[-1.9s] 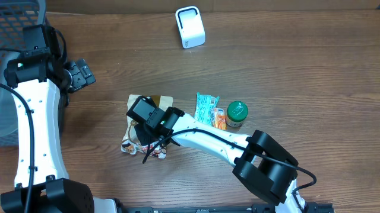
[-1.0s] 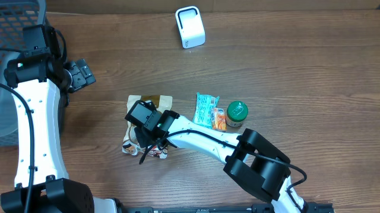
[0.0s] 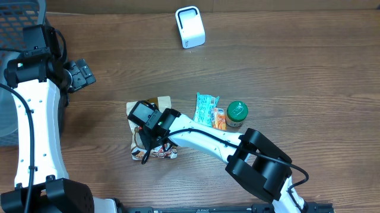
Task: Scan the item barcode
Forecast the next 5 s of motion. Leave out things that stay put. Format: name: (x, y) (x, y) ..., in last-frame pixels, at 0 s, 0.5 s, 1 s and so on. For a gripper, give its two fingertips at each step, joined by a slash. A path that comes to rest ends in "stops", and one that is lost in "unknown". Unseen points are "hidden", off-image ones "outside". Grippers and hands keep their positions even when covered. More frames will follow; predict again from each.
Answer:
red stick packet: (151, 131) (154, 130) (163, 108) (173, 104) (157, 102) (156, 92) (155, 86) (153, 83) (156, 83) (159, 82) (161, 84)
robot's left gripper: (55, 95)/(86, 79) (55, 95)/(86, 79) (55, 95)/(86, 79) (75, 91)/(104, 76) (130, 83)/(152, 76) (142, 80)/(156, 76) (153, 76)/(153, 75) (155, 72)/(155, 72) (157, 73)/(157, 73) (154, 69)/(156, 68) (122, 67)/(147, 63)
robot's right gripper: (150, 140)/(157, 138) (157, 138)/(157, 138) (168, 116)/(168, 116) (176, 112)/(176, 112) (157, 111)/(157, 111) (160, 96)/(160, 96) (158, 95)/(160, 95) (159, 105)/(166, 102) (162, 106)/(163, 104) (164, 103)/(164, 103) (168, 103)/(168, 103)

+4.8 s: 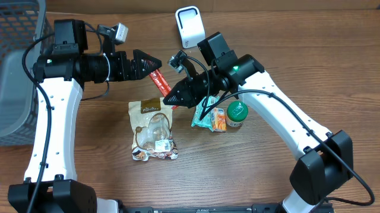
robot's left gripper: (138, 67)/(157, 64) (103, 71)/(132, 65) (110, 79)/(137, 72) (142, 69)/(156, 66) (149, 66)/(156, 65) (154, 63)/(156, 62) (159, 64)/(160, 64) (159, 65)/(159, 65) (158, 67)/(158, 67) (158, 67)/(158, 67) (150, 67)/(156, 62)
robot's right gripper: (166, 102)/(167, 102) (169, 103)/(169, 103) (170, 104)/(170, 104) (170, 102)/(171, 102) (165, 103)/(165, 103) (162, 105)/(162, 105) (160, 102)/(160, 102) (158, 103)/(161, 100) (165, 104)/(168, 101) stops

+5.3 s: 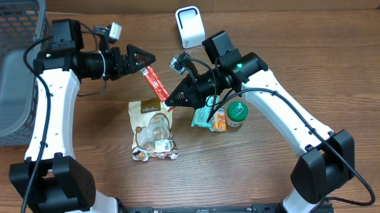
red stick packet: (156, 83) (156, 82) (161, 69) (159, 37) (164, 14) (179, 4) (187, 7) (193, 15) hidden hidden hidden
robot's left gripper: (135, 66)/(151, 58) (93, 75)/(119, 65) (83, 77)/(110, 67) stops
robot's right gripper: (168, 103)/(168, 102) (171, 100)/(171, 99) (176, 84)/(176, 83) (175, 51)/(175, 51) (186, 30)/(186, 29) (203, 21)/(203, 21) (210, 24)/(210, 23) (216, 27)/(216, 27) (217, 29)/(218, 28) (217, 34)/(217, 34) (242, 20)/(242, 19)

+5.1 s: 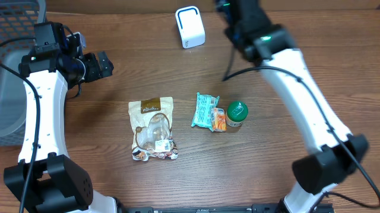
red stick packet: hidden (283, 73) (282, 78) (280, 87) (280, 87) hidden (280, 87) stops
robot's right gripper: (253, 25)/(253, 25) (288, 77)/(289, 77) (280, 97)/(282, 97) (275, 99)/(288, 99) (268, 87)/(285, 94) (233, 94)/(257, 101) (226, 107)/(251, 112) (230, 110)/(247, 113) (230, 110)/(253, 110) (231, 112)/(249, 113) (229, 108)/(256, 103)

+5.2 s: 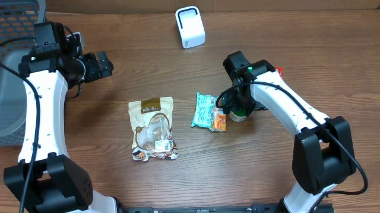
jar with green lid: (239, 110) (238, 110) (238, 110) (238, 107) (239, 103) (240, 98) (230, 71) (217, 38) (199, 19) (189, 7) (189, 6)
robot's right gripper: (230, 110)/(258, 107) (227, 107)/(255, 106) (227, 112)/(253, 111) (228, 112)/(251, 111) (230, 114)/(251, 113) (232, 106)/(250, 105) (223, 64)/(244, 62) (209, 41)/(228, 40) (191, 21)/(208, 20) (184, 7)/(199, 6) (182, 3)/(197, 3)

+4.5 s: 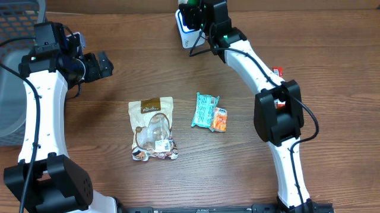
jar with green lid: (189, 7) (189, 6) (189, 6) (198, 12) (242, 51) (268, 84) (269, 96) (271, 98) stops
robot's right gripper: (184, 7)/(199, 6) (182, 3)/(197, 3) (183, 9)/(197, 10) (185, 13)/(200, 14) (249, 33)/(268, 39) (258, 88)/(276, 93) (258, 97)/(282, 102) (262, 84)/(292, 89) (225, 93)/(251, 95) (206, 113)/(223, 113) (211, 115)/(223, 114)

